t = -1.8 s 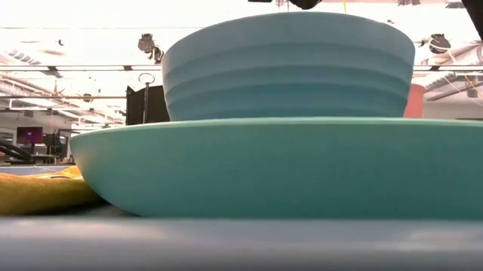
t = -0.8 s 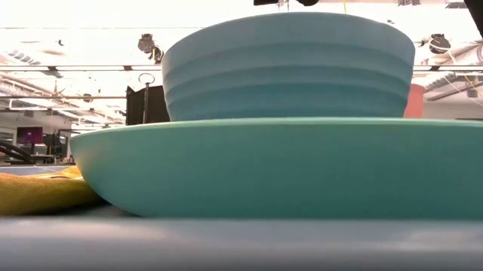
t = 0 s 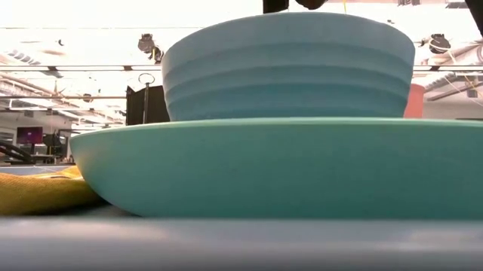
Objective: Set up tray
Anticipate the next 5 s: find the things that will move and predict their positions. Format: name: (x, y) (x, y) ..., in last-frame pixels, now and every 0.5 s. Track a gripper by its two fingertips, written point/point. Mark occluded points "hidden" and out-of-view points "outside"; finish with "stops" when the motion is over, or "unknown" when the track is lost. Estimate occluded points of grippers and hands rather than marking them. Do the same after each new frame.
robot's left gripper: outside outside outside outside outside outside outside outside (109, 49)/(108, 43) (114, 67)/(113, 62) (115, 65)/(114, 59)
robot's right gripper: outside outside outside outside outside outside outside outside/(309, 7) stops

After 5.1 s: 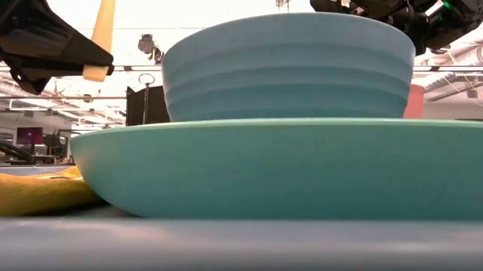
yellow-handled knife: (102, 36) (109, 36) (117, 37) (133, 43) (141, 48) (124, 47) (103, 46) (86, 53) (77, 62) (64, 59) (50, 47)
robot's left gripper: (113, 65)/(112, 60) (116, 65)/(115, 59) (128, 67)/(128, 62) (142, 78)/(143, 74) (146, 87)/(147, 82) (126, 82)/(126, 74) (102, 74)/(100, 65) (85, 104)/(82, 95) (74, 112)/(70, 101) (52, 104)/(48, 90) (36, 74)/(32, 56)
robot's right gripper: outside/(309, 8) outside/(309, 8) outside/(309, 8) outside/(309, 9) outside/(309, 11) (330, 3)/(311, 19) (331, 7)/(311, 22) stops

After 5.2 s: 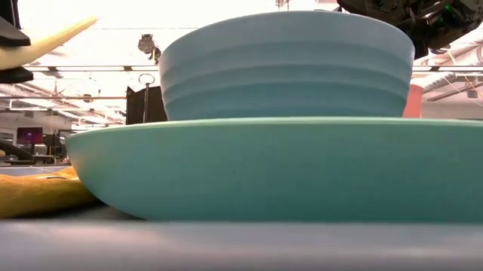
yellow-handled knife: (45, 41) (49, 35) (50, 41) (53, 61) (59, 86) (60, 117) (44, 122) (47, 100) (41, 125) (41, 128) (38, 133)
green plate: (286, 168) (286, 168) (286, 168) (286, 168) (286, 168) (276, 169) (255, 172) stops
blue ribbed bowl: (287, 85) (287, 85) (287, 85) (287, 85) (287, 85) (275, 83) (248, 79) stops
pink cup: (396, 122) (396, 122) (396, 122) (396, 122) (396, 122) (394, 121) (386, 120) stops
yellow cloth napkin: (49, 193) (49, 193) (49, 193) (49, 193) (49, 193) (41, 194) (27, 195) stops
gray-blue tray: (240, 230) (240, 230) (240, 230) (240, 230) (240, 230) (237, 233) (230, 239) stops
robot's left gripper: (20, 66)/(16, 45) (7, 43)/(4, 19) outside outside outside outside outside outside outside outside outside

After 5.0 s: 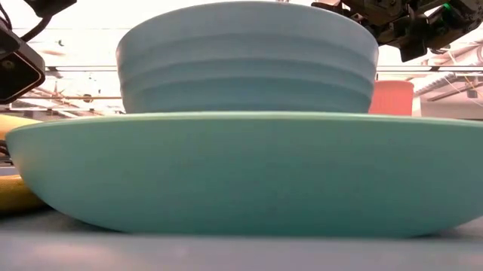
yellow-handled knife: (38, 133) (41, 126) (40, 136) (38, 146) (36, 154) (36, 157) (36, 162) (34, 159) (34, 156) (36, 176) (36, 176)
robot's left gripper: outside outside outside outside outside outside outside outside outside outside/(10, 131) outside/(4, 135)

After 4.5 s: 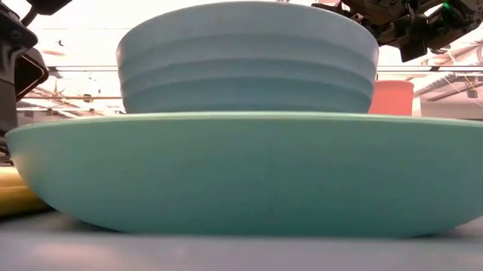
robot's left gripper: outside/(10, 131) outside/(4, 135) (73, 95)/(74, 93) (122, 65)/(122, 64) (128, 12)/(128, 12) outside outside (130, 9)/(129, 5) (86, 38)/(85, 35) (86, 62)/(86, 58) outside
robot's right gripper: (330, 2)/(310, 16) (330, 2)/(310, 16) (330, 2)/(310, 16) outside/(310, 14) (325, 3)/(307, 16) outside outside stops

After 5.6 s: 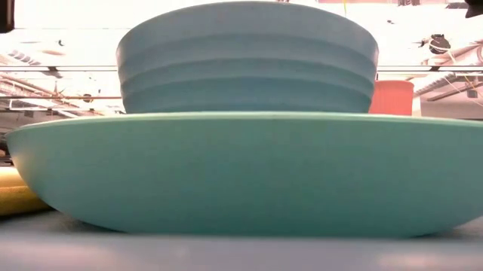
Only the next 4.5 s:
green plate: (255, 172) (255, 172) (255, 172) (255, 172) (255, 172) (255, 172) (272, 172) stops
blue ribbed bowl: (248, 79) (248, 79) (248, 79) (248, 79) (248, 79) (248, 79) (266, 75) stops

